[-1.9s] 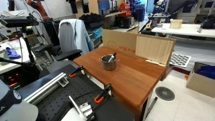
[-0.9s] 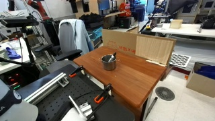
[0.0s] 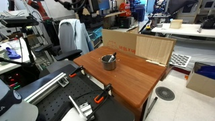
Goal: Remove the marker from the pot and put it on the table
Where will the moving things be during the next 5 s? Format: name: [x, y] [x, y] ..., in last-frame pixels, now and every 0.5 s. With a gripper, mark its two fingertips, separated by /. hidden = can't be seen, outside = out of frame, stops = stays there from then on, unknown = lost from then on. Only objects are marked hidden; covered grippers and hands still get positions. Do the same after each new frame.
gripper: [95, 24]/[84, 23] [103, 35]/[92, 31] [108, 45]/[99, 39] [112, 54]/[104, 48] [118, 58]/[109, 52] [117, 59]/[112, 55] [117, 56]/[115, 55] [117, 55]/[115, 54] [117, 55]/[115, 54] [117, 54]/[112, 51] [119, 54]/[110, 49]

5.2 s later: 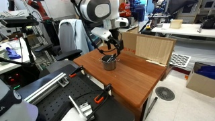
black and white marker: [111, 59] [111, 59] [111, 57] [111, 49] [107, 46] [101, 51] [99, 55] [98, 58] stops
gripper: [119, 54]/[110, 49] [116, 56]/[112, 54] [115, 55]/[114, 54] [117, 43]/[115, 42] [113, 38]/[112, 37] [106, 49]/[105, 48] [105, 56]/[104, 55] [105, 58]/[104, 56] [108, 58]/[104, 53] [110, 52]/[105, 47] [109, 37]/[104, 32]

